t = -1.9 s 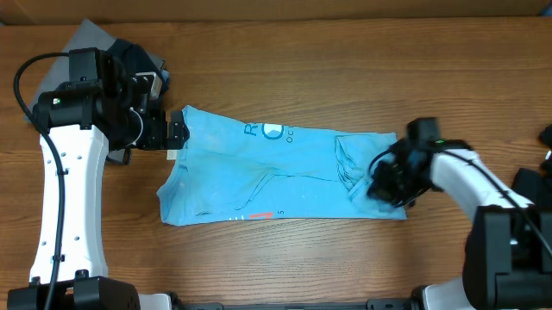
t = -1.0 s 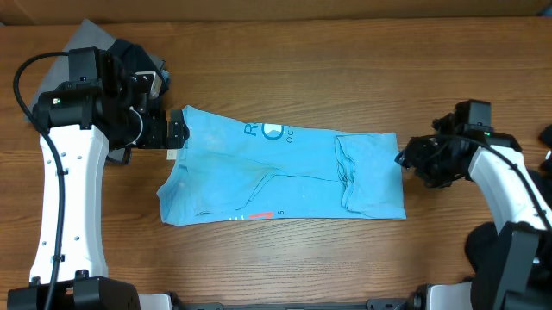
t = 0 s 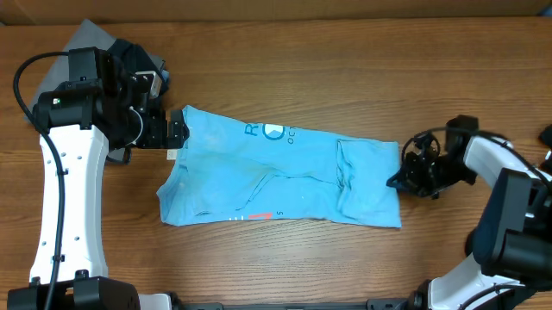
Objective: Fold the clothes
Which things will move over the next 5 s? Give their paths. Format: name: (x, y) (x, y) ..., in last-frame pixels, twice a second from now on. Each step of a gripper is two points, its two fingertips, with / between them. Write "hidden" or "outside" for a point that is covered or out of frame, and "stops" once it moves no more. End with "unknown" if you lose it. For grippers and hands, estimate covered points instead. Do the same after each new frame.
light blue t-shirt: (267, 173) (287, 170) (288, 169) (287, 169) (286, 170) (286, 170) (269, 162) (271, 163) (273, 163) (271, 171) (221, 169)
robot's left gripper: (144, 136)/(187, 133) (144, 135)/(187, 133) (144, 135)/(187, 133) (144, 135)/(187, 133) (147, 135)/(189, 132) (152, 134)/(193, 131) (169, 162)/(206, 158) (182, 171)/(216, 168) (211, 158)/(233, 158) (219, 179)/(219, 178) (173, 143)/(174, 143)
robot's right gripper: (389, 185)/(390, 185) (410, 151)/(410, 151) (343, 157)/(344, 157) (314, 167)/(329, 166) (342, 156)/(351, 158) (309, 174)/(316, 176) (295, 165)/(301, 168) (307, 155)/(319, 158) (311, 157)/(324, 159) (321, 155)/(334, 157) (341, 148)/(354, 153)

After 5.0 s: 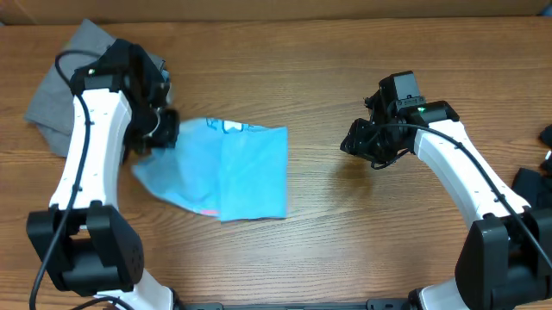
light blue t-shirt: (221, 169) (238, 172) (240, 174) (241, 172) stops
robot's left gripper: (173, 143)/(174, 143) (247, 153)/(248, 153) (257, 173)/(281, 178) (198, 124)/(207, 125) (207, 153)/(207, 153) (239, 181)/(239, 181) (218, 176)/(223, 177) (214, 129)/(215, 129) (278, 138)/(279, 138) (247, 106)/(255, 105) (205, 127)/(215, 126)
robot's right gripper: (341, 148)/(354, 153) (341, 148)/(354, 153) (340, 147)/(355, 153) (340, 148)/(356, 153) (340, 149)/(356, 154) (340, 148)/(356, 153) (339, 146)/(355, 150) (339, 145)/(355, 149) (339, 145)/(355, 149) (303, 136)/(321, 135) (266, 150)/(287, 146)

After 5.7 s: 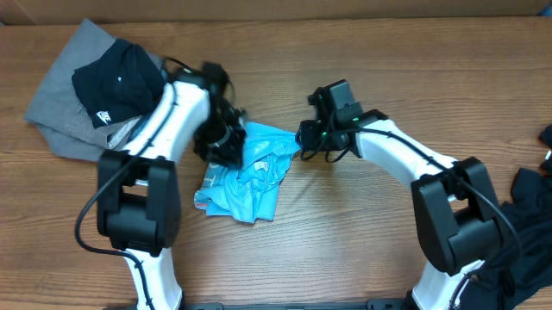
light blue t-shirt: (247, 171) (246, 171) (244, 171) (244, 171) (246, 171) (248, 170) (251, 168) (253, 168) (252, 168) (263, 169) (281, 170)
robot's left gripper: (230, 165)/(241, 166) (232, 172)/(241, 172) (214, 154)/(234, 154) (211, 169)/(230, 169) (214, 176)/(233, 176) (216, 176)/(234, 175) (220, 177)/(238, 176) (220, 177)/(236, 175) (219, 144)/(241, 144) stops
robot's right gripper: (296, 140)/(309, 139) (280, 167)/(297, 166) (248, 195)/(267, 189) (246, 190)/(262, 185) (243, 198)/(259, 193) (249, 202)/(250, 201) (284, 197)/(290, 197) (282, 176)/(295, 176) (269, 166)/(286, 165) (284, 177)/(285, 177) (309, 168)/(320, 169)

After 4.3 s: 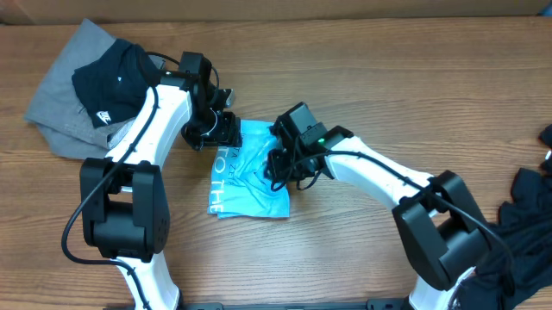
light blue t-shirt: (251, 169) (281, 170) (281, 170) (292, 169) (292, 169) (295, 168) (302, 164) (301, 164) (303, 166) (313, 171) (314, 172)
robot's left gripper: (219, 144)/(241, 144) (218, 144)/(241, 143) (226, 128)/(250, 130) (244, 141)/(254, 143) (248, 141)/(251, 141) (248, 141)/(251, 141) (248, 141)/(251, 142) (253, 115)/(268, 120) (266, 140)/(266, 140) (240, 146)/(252, 147) (258, 129)/(276, 134)
robot's right gripper: (267, 175)/(273, 174) (307, 166)/(316, 167) (321, 169)/(321, 169) (341, 168)/(357, 171) (327, 166)/(347, 166) (343, 166)/(344, 166) (358, 173)/(374, 178) (323, 188)/(339, 193) (316, 203)/(318, 203) (353, 198)/(365, 203) (338, 165)/(349, 169)

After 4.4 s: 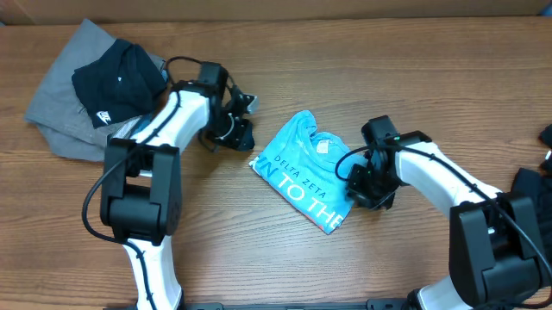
light blue t-shirt: (313, 171) (314, 172) (314, 172) (315, 172) (317, 173) (308, 169) (267, 150) (210, 122) (152, 94) (129, 83) (129, 83)
robot's left gripper: (245, 144)/(253, 146) (254, 134)/(271, 137) (267, 137)/(291, 148) (269, 143)/(295, 152) (283, 161)/(301, 167) (298, 173)/(299, 173) (221, 76)/(223, 76) (117, 45)/(119, 44) (58, 90)/(85, 78) (78, 84)/(78, 83) (85, 125)/(90, 122)
robot's right gripper: (347, 200)/(358, 205) (341, 164)/(352, 168) (315, 176)/(324, 179) (317, 198)/(326, 203) (316, 198)/(325, 203) (321, 202)/(327, 205) (334, 167)/(344, 173) (335, 166)/(345, 172) (335, 168)/(346, 174) (335, 166)/(347, 172) (336, 164)/(348, 170)

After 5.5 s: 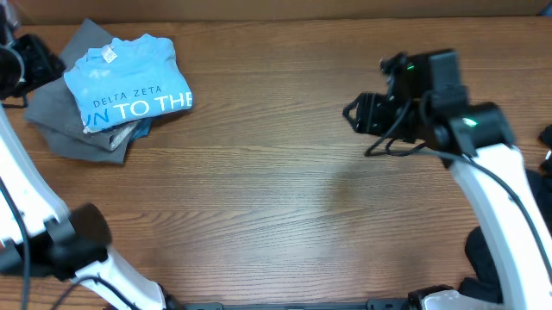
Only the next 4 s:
robot's left gripper: (49, 73)/(68, 63) (121, 112)/(153, 115) (105, 208)/(170, 209) stops
robot's right gripper: (346, 110)/(366, 113) (363, 107)/(407, 104) (364, 120)/(407, 118) (363, 121)/(407, 119) (394, 98)/(449, 89) (392, 161)/(441, 153) (386, 176)/(432, 168) (382, 180)/(426, 173) (382, 180)/(426, 173)

